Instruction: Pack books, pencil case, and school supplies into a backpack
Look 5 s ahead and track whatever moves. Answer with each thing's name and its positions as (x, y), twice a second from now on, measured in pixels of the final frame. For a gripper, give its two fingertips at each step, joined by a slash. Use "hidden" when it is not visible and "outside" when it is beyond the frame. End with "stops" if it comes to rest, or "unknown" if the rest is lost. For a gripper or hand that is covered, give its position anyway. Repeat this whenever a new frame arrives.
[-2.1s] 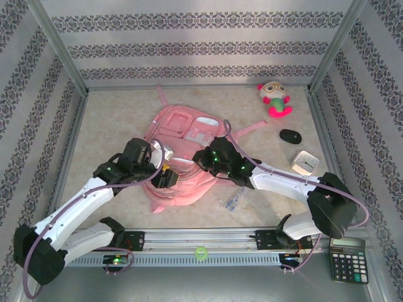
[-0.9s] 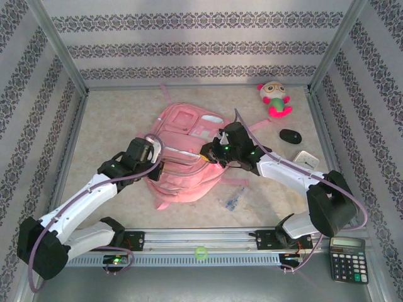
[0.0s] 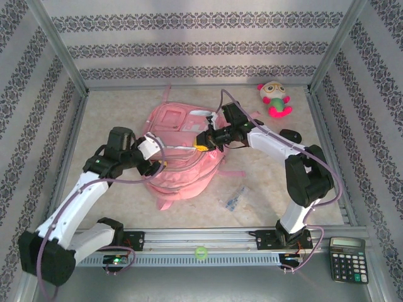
pink backpack: (185, 151) (184, 153) (183, 156) stops
small clear and blue stationery item: (236, 199) (236, 199) (236, 199) (237, 199) (227, 190) (206, 176) (190, 164) hidden hidden hidden hidden
left gripper: (166, 165)/(164, 162) (167, 159)/(166, 156) (168, 153)/(167, 150) (170, 151)/(169, 148) (171, 151)/(170, 148) (172, 151)/(171, 147) (174, 152)/(172, 147) (176, 156)/(174, 152) (178, 160)/(175, 156) (179, 166)/(176, 162) (178, 174)/(176, 169)
right gripper: (193, 145)/(197, 149) (207, 166)/(215, 170) (221, 187)/(232, 192) (229, 196)/(240, 201) (221, 187)/(229, 192) (204, 171)/(210, 176) (191, 158)/(194, 163) (190, 154)/(193, 159) (189, 150)/(193, 155) (190, 147)/(193, 152) (193, 147)/(196, 151)

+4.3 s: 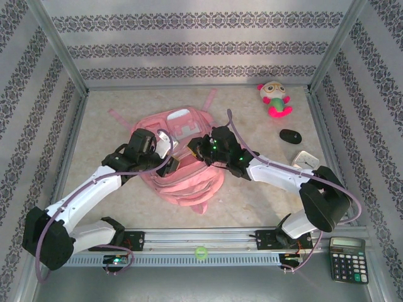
pink backpack: (179, 156) (180, 156) (182, 155) (182, 155) (181, 154) (179, 154) (180, 151) stops
left gripper: (179, 163)/(176, 159) (178, 171)/(176, 166) (177, 178)/(176, 174) (178, 185)/(176, 181) (182, 187)/(180, 183) (186, 190)/(184, 186) (196, 180)/(187, 170) (188, 181)/(182, 159) (185, 178)/(183, 160) (187, 174)/(185, 166) (188, 170)/(186, 166)
right gripper: (188, 148)/(192, 153) (191, 147)/(195, 152) (195, 146)/(198, 151) (198, 146)/(201, 151) (204, 152)/(206, 156) (209, 157)/(212, 161) (213, 146)/(215, 152) (209, 162)/(208, 171) (202, 176)/(200, 182) (194, 176)/(193, 180) (197, 166)/(198, 170)

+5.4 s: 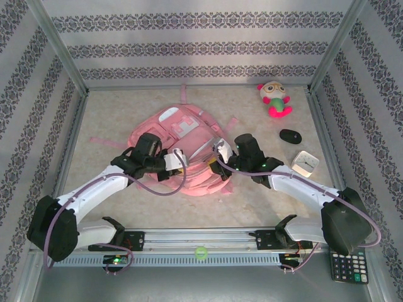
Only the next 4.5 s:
pink backpack: (180, 149) (181, 151) (181, 154) (180, 155) (180, 159) (191, 150) (198, 142) stops
left gripper: (185, 171)/(184, 167) (192, 176)/(191, 160) (184, 172)/(183, 167) (194, 171)/(192, 167) (193, 176)/(192, 168) (190, 165)/(182, 144) (177, 153)/(160, 132) (156, 147)/(132, 139) (140, 143)/(109, 144) (141, 142)/(110, 143)
right gripper: (207, 161)/(209, 165) (203, 165)/(205, 169) (216, 160)/(218, 164) (212, 164)/(214, 168) (213, 161)/(214, 166) (232, 142)/(233, 149) (245, 134)/(245, 144) (245, 137)/(247, 151) (247, 140)/(250, 157) (253, 139)/(253, 154)

